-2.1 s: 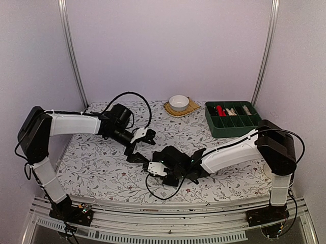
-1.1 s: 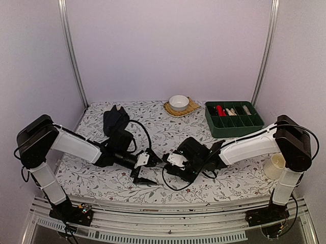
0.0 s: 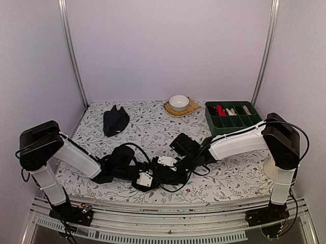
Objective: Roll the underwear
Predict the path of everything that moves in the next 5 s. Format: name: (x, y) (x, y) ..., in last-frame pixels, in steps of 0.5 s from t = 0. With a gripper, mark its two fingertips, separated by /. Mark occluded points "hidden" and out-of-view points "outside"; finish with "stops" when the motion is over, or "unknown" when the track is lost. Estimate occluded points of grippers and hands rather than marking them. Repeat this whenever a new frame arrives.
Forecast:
robot's left gripper: (161, 172)/(157, 187) (162, 175)/(160, 182) (167, 178)/(166, 179) (168, 177)/(167, 178) (172, 176)/(171, 178) (173, 174)/(173, 175) (174, 175)/(173, 176) (173, 174)/(171, 178) (159, 166)/(154, 182) (154, 169)/(150, 185) (158, 173)/(153, 186)
robot's right gripper: (166, 183)/(167, 180) (166, 184)/(167, 180) (175, 185)/(179, 173) (182, 176)/(189, 162) (177, 185)/(183, 168) (175, 185)/(179, 169) (177, 181)/(181, 167) (178, 178)/(179, 174) (176, 179)/(177, 175) (170, 180)/(171, 177) (164, 181)/(165, 178)

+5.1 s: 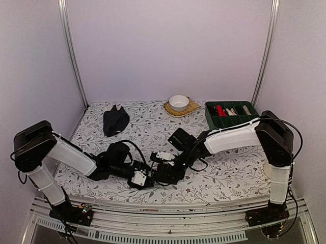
black pinstriped underwear: (168, 175) (168, 176) (169, 177) (173, 179) (175, 179) (176, 178) stops
robot's left gripper: (158, 173)/(154, 186) (159, 174)/(155, 184) (160, 176)/(159, 179) (166, 180)/(165, 183) (171, 178)/(170, 181) (171, 178)/(170, 180) stops
robot's right gripper: (164, 182)/(165, 178) (164, 182)/(165, 179) (165, 182)/(166, 179) (172, 188)/(176, 181) (174, 180)/(182, 167) (177, 178)/(186, 167) (176, 180)/(181, 172) (177, 179)/(180, 174) (177, 181)/(182, 174) stops

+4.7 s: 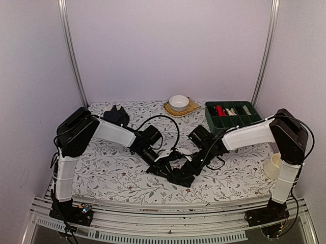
black pinstriped underwear: (178, 177) (178, 177) (178, 177) (179, 178) (183, 171) (197, 145) (210, 119) (219, 104) (219, 111) (219, 118) (218, 121)
robot's left gripper: (172, 176)/(171, 178) (172, 176)/(171, 178) (172, 176)/(171, 178) (170, 171)/(164, 183) (166, 167)/(159, 184) (155, 146)/(155, 165) (129, 130)/(138, 149) (125, 127)/(136, 144) stops
robot's right gripper: (177, 183)/(182, 175) (176, 183)/(181, 175) (178, 180)/(180, 177) (178, 180)/(179, 178) (182, 170)/(183, 168) (205, 139)/(207, 138) (217, 100)/(220, 99) (219, 104)/(222, 104) (217, 112)/(220, 112) (215, 119)/(218, 119) (214, 124)/(217, 124)

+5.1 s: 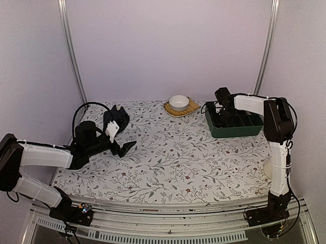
navy underwear with cream waistband: (116, 120) (116, 120) (116, 120) (116, 120) (116, 120) (116, 120) (116, 120) (116, 120) (120, 126) (133, 140) (144, 157)
robot's left gripper: (123, 125)/(136, 142) (123, 125)/(136, 142) (123, 125)/(136, 141) (123, 125)/(136, 141) (123, 125)/(136, 141) (120, 122)/(134, 137) (110, 91)/(125, 100) (107, 120)/(118, 126) (112, 127)/(112, 127) (131, 138)/(131, 138) (148, 171)/(148, 175)
robot's right gripper: (214, 125)/(217, 125) (212, 124)/(217, 124) (212, 123)/(218, 123) (210, 121)/(218, 121) (210, 120)/(220, 119) (210, 108)/(228, 104) (201, 141)/(219, 134) (191, 135)/(208, 126) (189, 141)/(206, 131) stops

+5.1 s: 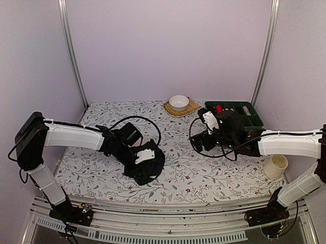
navy underwear with cream waistband: (147, 161) (147, 161) (149, 161) (161, 162) (167, 165) (167, 165) (167, 165) (167, 165) (168, 163) stops
robot's left gripper: (146, 171)/(146, 178) (128, 143)/(134, 153) (127, 146)/(132, 151) (150, 141)/(154, 148) (160, 127)/(163, 143) (146, 156)/(145, 173) (143, 160)/(141, 177) (140, 165)/(139, 180) (140, 161)/(141, 163) (132, 143)/(134, 150) (132, 140)/(135, 148)
robot's right gripper: (190, 139)/(207, 129) (189, 140)/(206, 130) (188, 143)/(204, 133) (188, 145)/(204, 134) (191, 140)/(208, 130) (189, 148)/(206, 138) (189, 153)/(205, 143) (183, 165)/(199, 155) (189, 158)/(203, 145) (188, 161)/(196, 148) (185, 157)/(187, 154)

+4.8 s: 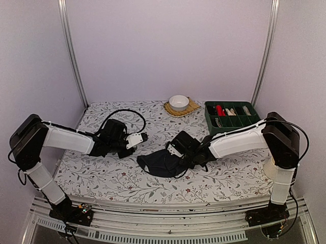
navy underwear with cream waistband: (166, 162) (167, 160) (169, 157) (169, 157) (168, 155) (167, 152) (165, 149) (165, 150) (164, 152) (165, 155) (165, 156)
robot's left gripper: (132, 141)/(135, 148) (130, 139)/(134, 151) (140, 139)/(145, 162) (147, 146)/(151, 163) (146, 152)/(147, 154) (141, 136)/(141, 136) (137, 124)/(143, 140) (144, 133)/(147, 142) (135, 135)/(135, 135) (137, 148)/(137, 148) (137, 153)/(137, 156)
robot's right gripper: (184, 159)/(189, 149) (176, 138)/(176, 138) (177, 133)/(178, 133) (176, 132)/(176, 131) (180, 133)/(181, 132) (180, 131)/(180, 130) (178, 126)/(178, 126) (174, 126)/(174, 125) (180, 133)/(180, 133) (178, 144)/(178, 144) (186, 151)/(186, 150)

